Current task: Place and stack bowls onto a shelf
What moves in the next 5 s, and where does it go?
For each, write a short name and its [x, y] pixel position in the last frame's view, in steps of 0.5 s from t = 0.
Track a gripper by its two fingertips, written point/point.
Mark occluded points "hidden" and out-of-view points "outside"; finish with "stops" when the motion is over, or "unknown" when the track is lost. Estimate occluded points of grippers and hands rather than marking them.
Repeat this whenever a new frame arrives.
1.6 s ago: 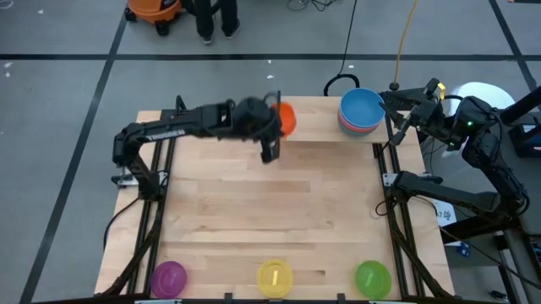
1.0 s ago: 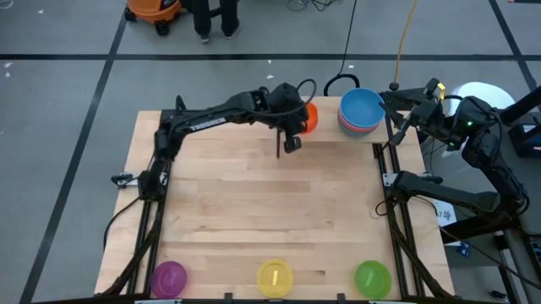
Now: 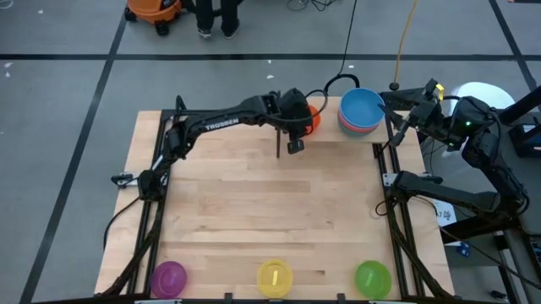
green bowl: [373, 279] [373, 279] [373, 279] [373, 279] [373, 279] [373, 279] [373, 279] [373, 279] [370, 276] [362, 255] [347, 211]
robot's left gripper: [306, 130]/[307, 134] [307, 117]/[308, 121] [285, 118]/[286, 123] [247, 127]/[248, 132] [241, 131]/[243, 136] stops
robot's right gripper: [378, 103]/[384, 94] [376, 108]/[381, 98] [369, 154]/[368, 145] [369, 177]/[366, 171] [373, 206]/[370, 202] [368, 235]/[365, 230] [364, 264]/[361, 258] [364, 270]/[362, 263] [364, 265]/[364, 263] [358, 250]/[358, 250] [352, 192]/[352, 192]

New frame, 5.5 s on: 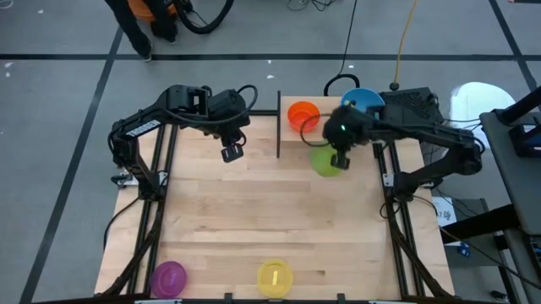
green bowl: [327, 159] [311, 126] [305, 112] [306, 113] [307, 115] [309, 117] [309, 118] [309, 120] stops
robot's right gripper: [328, 144]/[328, 144] [308, 106]/[308, 106] [308, 95]/[308, 95] [306, 101]/[306, 101] [308, 104]/[309, 101] [309, 103]/[310, 95] [304, 88]/[304, 87] [301, 97]/[301, 97] [303, 97]/[303, 97] [320, 147]/[320, 147] [312, 146]/[312, 146]

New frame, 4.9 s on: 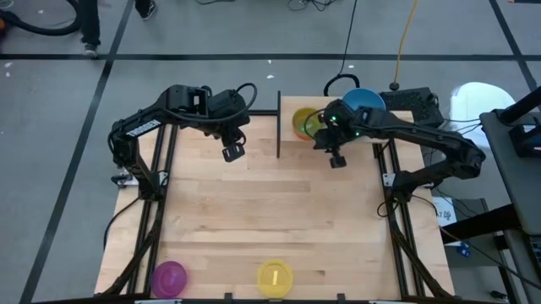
robot's left gripper: [239, 132]/[241, 136] [239, 132]/[241, 136] [241, 142]/[242, 147] [240, 182]/[241, 186] [256, 231]/[256, 235] [262, 254]/[263, 257] [266, 264]/[267, 267] [266, 261]/[268, 265] stops
robot's right gripper: [314, 147]/[314, 147] [310, 138]/[310, 138] [313, 134]/[313, 134] [337, 139]/[337, 139] [345, 142]/[345, 142] stops

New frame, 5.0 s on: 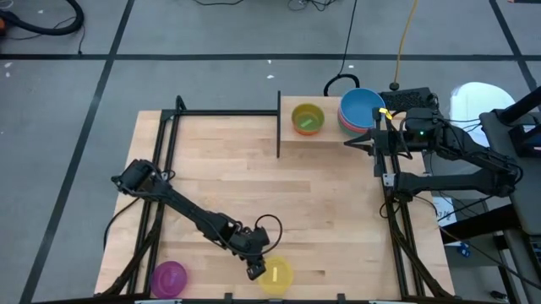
orange bowl: [308, 120] [308, 120] [308, 120] [308, 120] [308, 120] [308, 120] [308, 120] [308, 120] [304, 122] [299, 124] [297, 126]
green bowl: [308, 119] [308, 119] [308, 119] [308, 119] [308, 119] [308, 119] [308, 119] [308, 119] [304, 121] [299, 123] [297, 124]
yellow bowl: [275, 275] [276, 277] [277, 280] [276, 269] [281, 217] [279, 162] [280, 114] [297, 111] [299, 115] [298, 120] [297, 122]
robot's left gripper: [264, 260]/[265, 263] [267, 260]/[268, 264] [272, 264]/[273, 266] [273, 255]/[273, 255] [274, 206]/[274, 206] [270, 141]/[270, 141] [266, 101]/[266, 101] [289, 101]/[289, 101] [295, 100]/[295, 100] [289, 105]/[289, 105] [291, 102]/[292, 105]
robot's right gripper: [345, 143]/[345, 143] [346, 144]/[346, 144] [346, 146]/[346, 146] [346, 146]/[346, 146] [350, 144]/[350, 144] [358, 136]/[358, 136] [360, 128]/[360, 128] [361, 124]/[361, 124] stops

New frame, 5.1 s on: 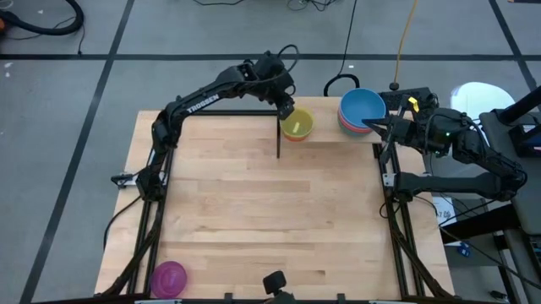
robot's left gripper: [292, 100]/[294, 103] [294, 137]/[295, 140] [286, 140]/[287, 143] [292, 131]/[293, 134] [260, 154]/[262, 157] [248, 183]/[251, 185] [241, 205]/[244, 207] [192, 228]/[196, 229] [184, 259]/[188, 259] [176, 272]/[180, 272] [184, 285]/[188, 285]

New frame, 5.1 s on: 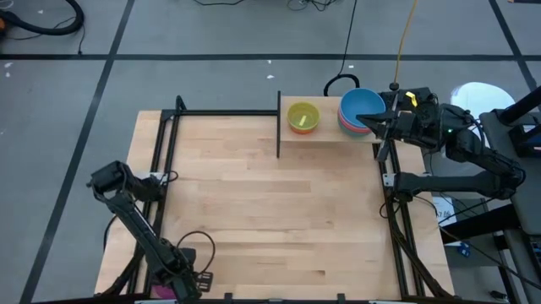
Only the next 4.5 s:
purple bowl: [170, 281] [170, 280] [173, 279] [190, 235] [215, 183] [239, 130] [271, 102] [287, 94] [289, 101] [290, 105]
robot's left gripper: [185, 287]/[189, 287] [182, 285]/[186, 286] [189, 284]/[189, 285] [204, 244]/[204, 244] [236, 200]/[236, 200] [252, 138]/[252, 138] [285, 111]/[285, 111] [299, 105]/[299, 105] [298, 111]/[298, 111] [299, 117]/[300, 119]

